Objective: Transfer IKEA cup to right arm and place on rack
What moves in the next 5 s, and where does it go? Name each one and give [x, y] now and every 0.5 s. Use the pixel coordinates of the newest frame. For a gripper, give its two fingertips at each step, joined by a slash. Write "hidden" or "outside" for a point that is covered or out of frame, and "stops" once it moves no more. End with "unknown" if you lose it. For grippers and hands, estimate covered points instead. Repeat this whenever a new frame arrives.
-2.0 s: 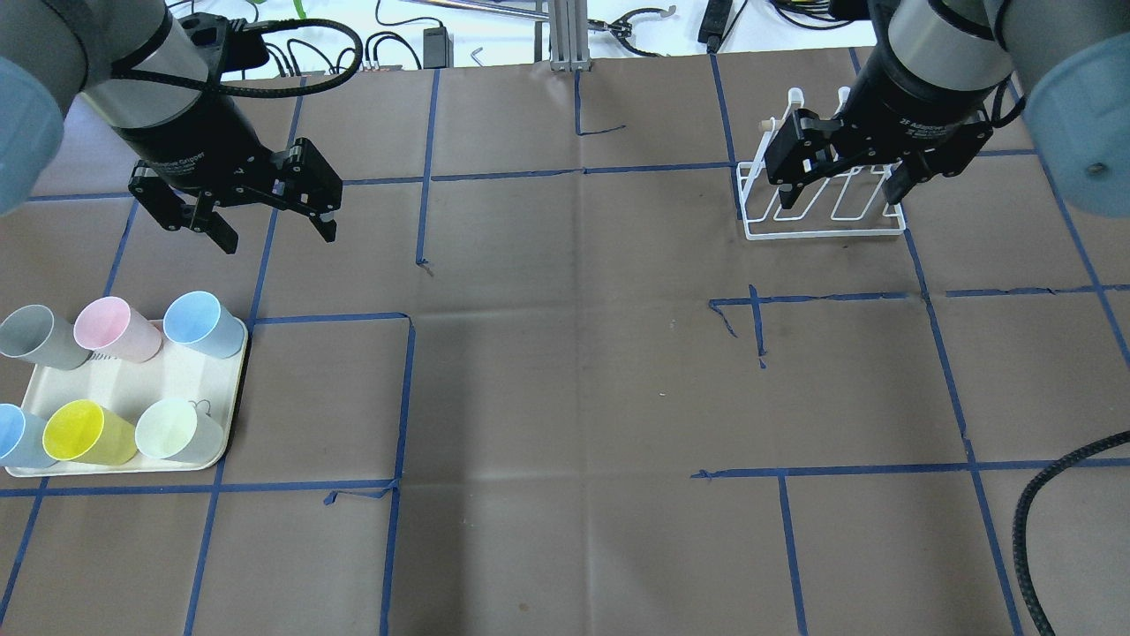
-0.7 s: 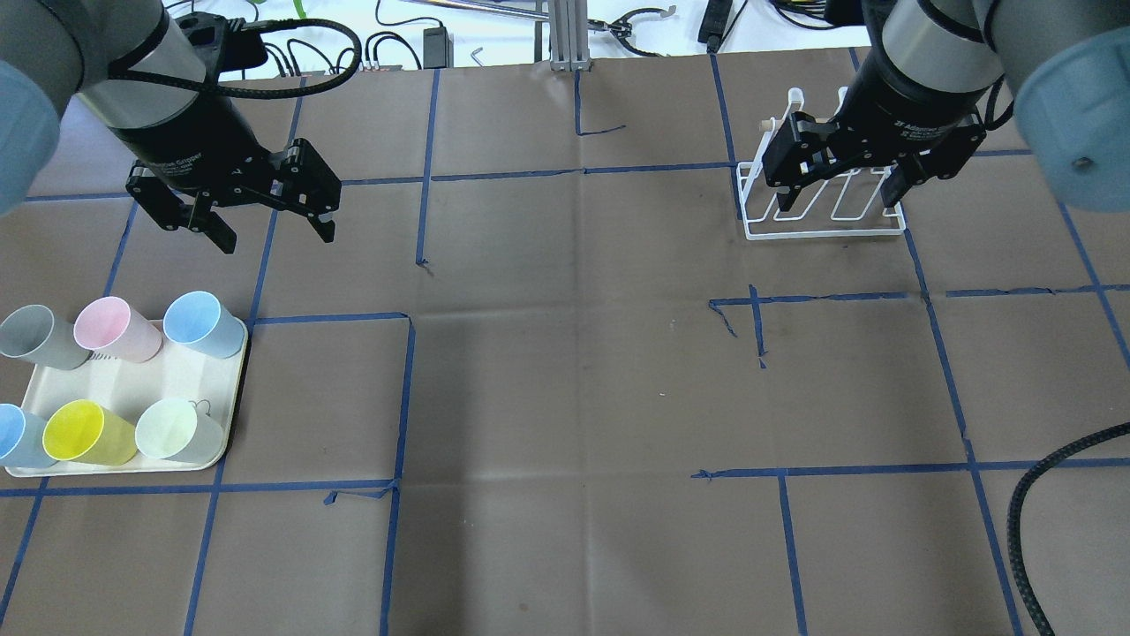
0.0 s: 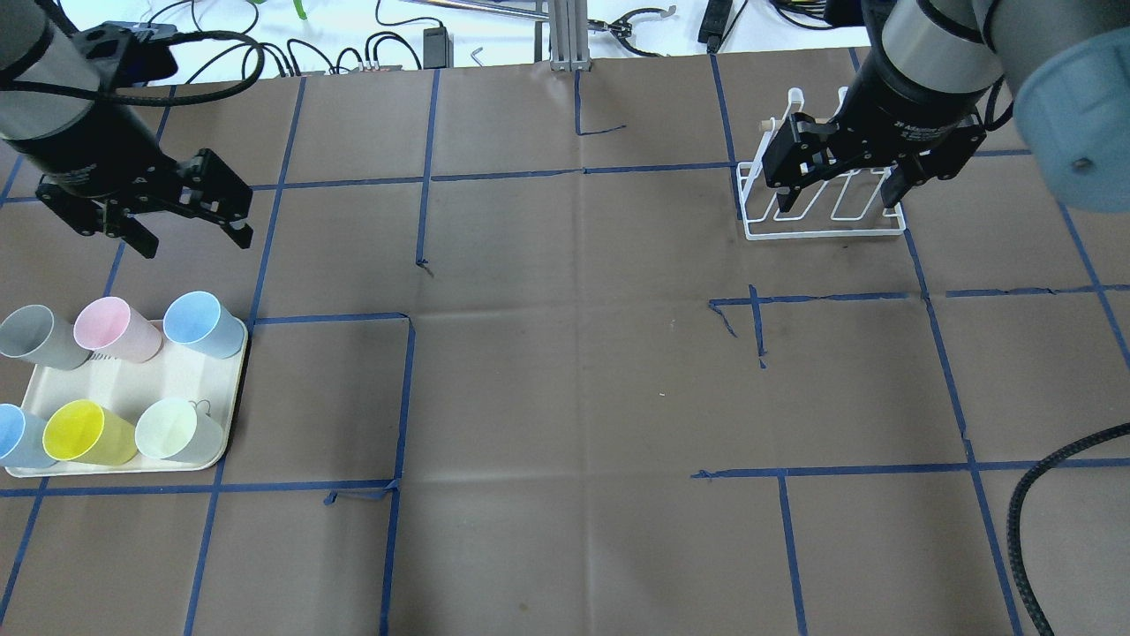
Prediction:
light blue cup: [205, 325] [205, 325] [205, 325] [205, 325] [205, 325] [203, 326] [197, 327] [190, 328] [139, 275] [203, 221] [275, 170]
robot's left gripper: [160, 251]/[247, 241] [99, 250]/[183, 236] [105, 259]/[185, 253] [154, 296]/[225, 293] [180, 334]/[245, 330] [184, 332]/[248, 329] [201, 334]/[236, 332] [204, 319]/[205, 319] [155, 270]/[157, 270] [212, 207]/[214, 206] [309, 145]/[310, 145]
robot's right gripper: [784, 205]/[879, 203] [783, 205]/[878, 203] [784, 205]/[878, 202] [782, 206]/[876, 204] [755, 182]/[843, 183] [716, 172]/[796, 179] [673, 162]/[743, 182] [648, 152]/[709, 182] [649, 153]/[696, 199] [649, 172]/[672, 231] [653, 167]/[669, 230]

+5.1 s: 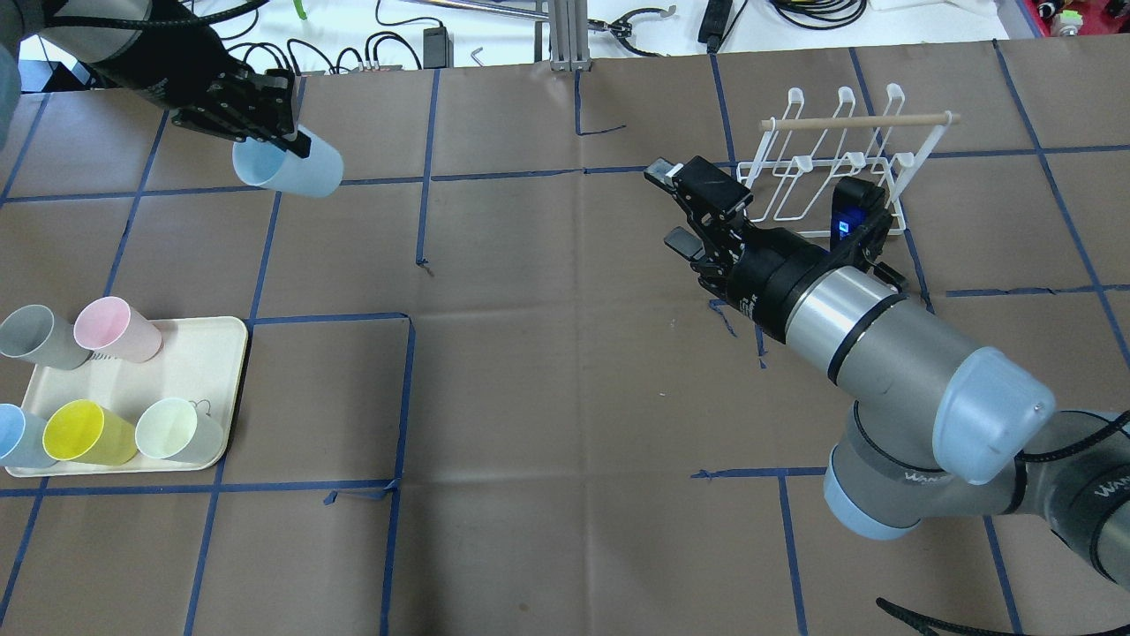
light blue cup: [288, 161] [384, 103] [461, 135] [485, 176] [513, 186] stops
robot's left gripper: [324, 130]/[325, 130] [394, 101]/[395, 101] [477, 152]/[478, 152] [500, 200]/[501, 201] [528, 213]/[529, 214] stops
robot's right gripper: [652, 167]/[668, 230] [652, 168]/[668, 232] [654, 170]/[659, 244] [656, 169]/[654, 246] [625, 160]/[630, 237] [578, 172]/[589, 249] [553, 163]/[567, 239] [543, 139]/[558, 216] [532, 132]/[548, 209] [520, 138]/[537, 211] [516, 146]/[529, 200]

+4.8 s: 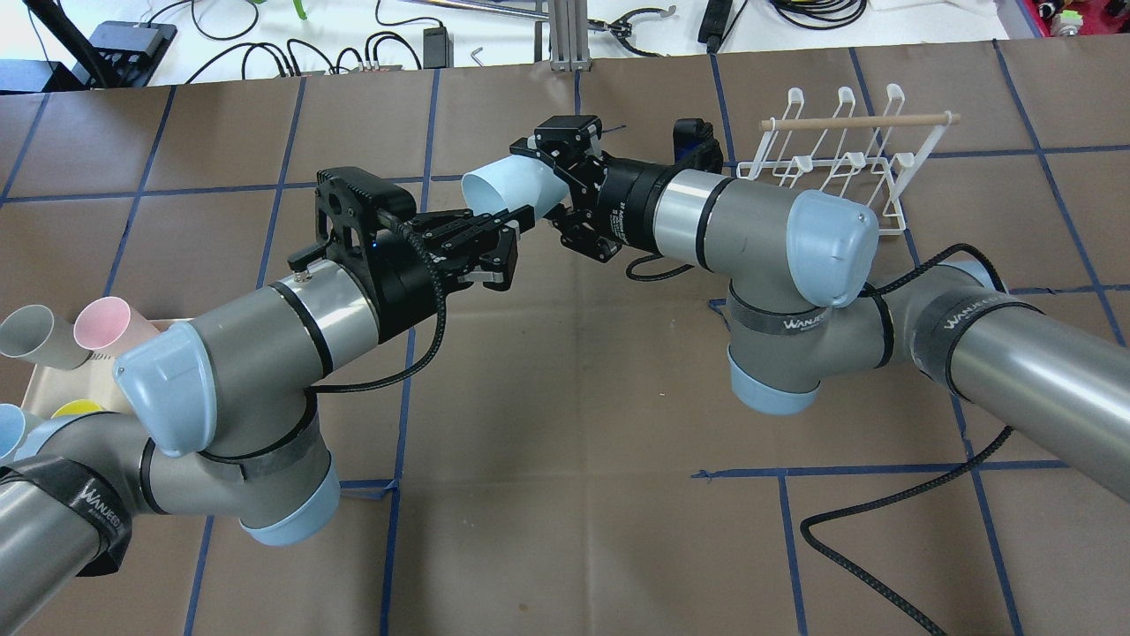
light blue cup: [514, 187] [514, 187] [513, 183] [524, 160] [587, 126] [661, 91] [735, 55] hidden [814, 57] [811, 79] [806, 90]
robot's left gripper: [530, 213]/[532, 213] [528, 209]/[530, 210] [499, 201]/[543, 216] [425, 180]/[490, 192] [338, 159]/[404, 155] [292, 188]/[361, 171] [260, 241]/[342, 226] [249, 245]/[338, 232] [237, 243]/[327, 235] [137, 284]/[227, 276] [67, 398]/[151, 392]
robot's right gripper: [517, 142]/[533, 206] [515, 145]/[528, 199] [515, 141]/[528, 195] [522, 118]/[535, 172] [587, 61]/[597, 113] [676, 33]/[700, 72] outside/[793, 11] outside [805, 4]/[852, 9] [803, 36]/[850, 42] [792, 54]/[838, 59]

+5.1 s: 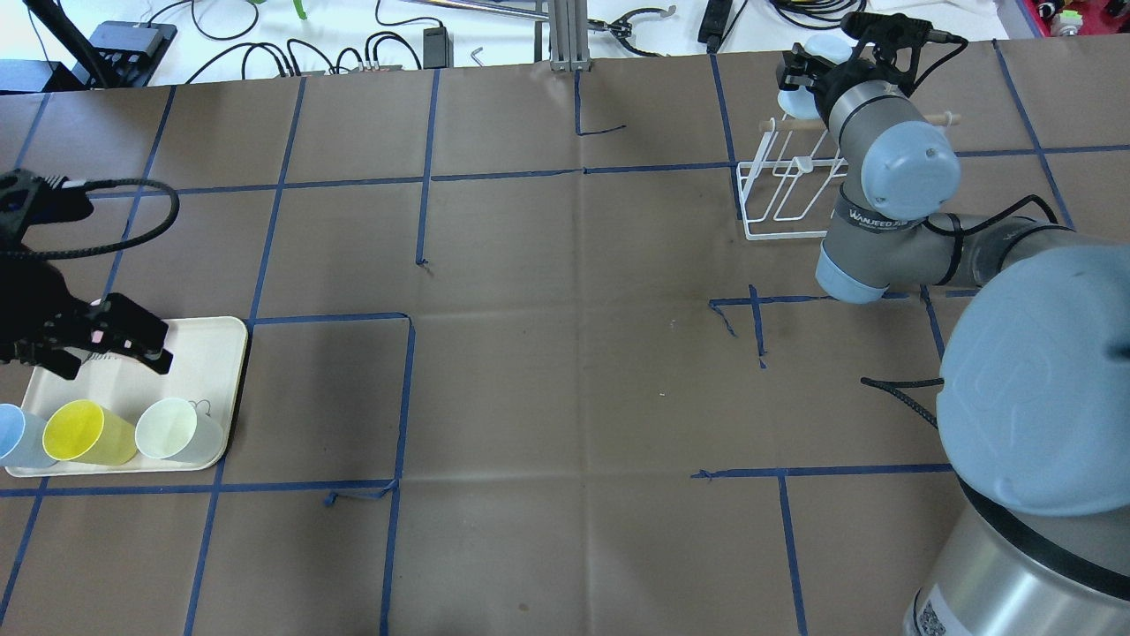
light blue cup: [805, 92] [784, 122] stops
off-white cup: [178, 431] [178, 431] [178, 431] [178, 431] [169, 419] [157, 403] [144, 387] [155, 272] [264, 160] [383, 87] [454, 83]
robot's left gripper: [62, 408]/[146, 402] [78, 415]/[156, 409] [128, 427]/[199, 421] [155, 434]/[221, 428] [162, 438]/[222, 433] [188, 433]/[196, 433] [163, 389]/[165, 389] [156, 268]/[158, 269] [279, 157]/[281, 157] [393, 82]/[395, 83] [465, 101]/[466, 102]
robot's right gripper: [789, 55]/[835, 60] [778, 53]/[841, 61] [775, 46]/[841, 53] [768, 2]/[840, 8] outside [679, 20]/[751, 39] [667, 65]/[715, 112] [670, 68]/[700, 134] [667, 67]/[691, 137] stops

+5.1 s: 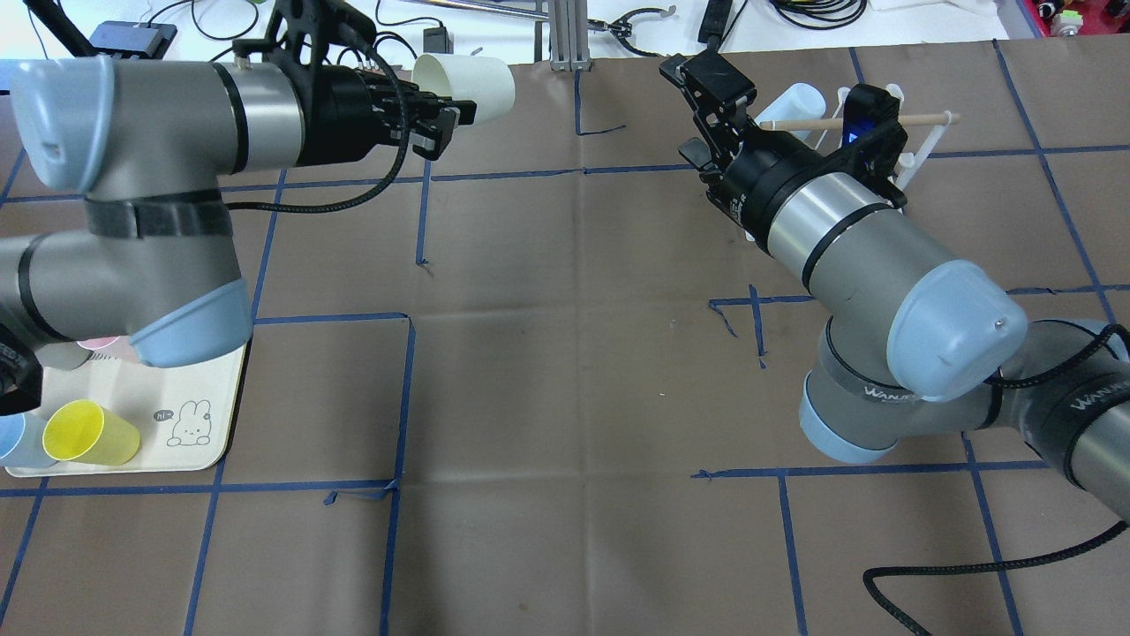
off-white cup: [464, 88] [489, 122] [506, 136] [518, 143] stops
robot's left gripper: [472, 112]/[474, 113] [499, 154]/[501, 155] [520, 167]/[522, 168] stops
robot's right gripper: [671, 65]/[686, 140] [662, 78]/[667, 159] [652, 115]/[652, 196] [632, 131]/[636, 212] [594, 131]/[604, 213] [561, 128]/[575, 209] [549, 106]/[564, 189] [529, 95]/[546, 177] [520, 87]/[537, 167] [518, 98]/[532, 158] [516, 100]/[529, 157]

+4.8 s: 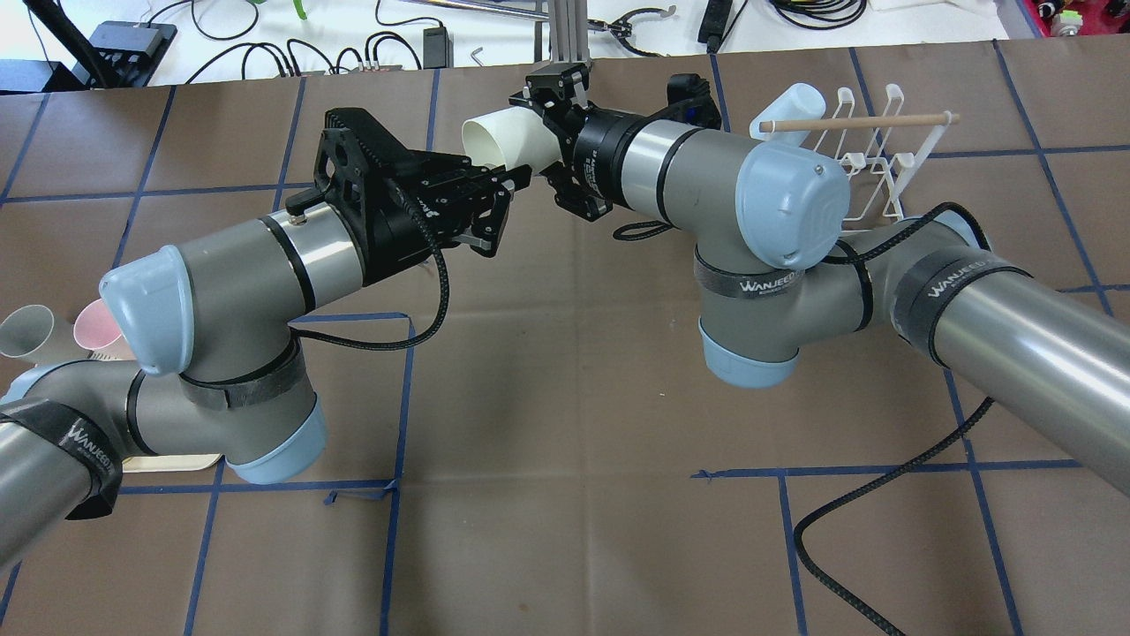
off-white cup: [514, 141] [511, 143] [514, 131] [575, 77] [686, 46] [797, 35] [891, 27] [909, 31] [910, 52] [902, 77] [882, 110]
robot's left gripper: [527, 170]/[529, 171] [510, 157]/[537, 177] [449, 136]/[509, 177] [352, 124]/[416, 146] [281, 141]/[350, 146] [250, 200]/[328, 204] [252, 225]/[338, 222] [256, 230]/[344, 225] [234, 230]/[321, 223] [249, 229]/[337, 221] [253, 231]/[341, 223]
robot's right gripper: [517, 100]/[530, 156] [515, 99]/[529, 156] [517, 87]/[531, 144] [577, 30]/[588, 87] outside/[705, 39] outside outside outside [905, 10]/[954, 10] [893, 34]/[941, 35] [888, 45]/[942, 45]

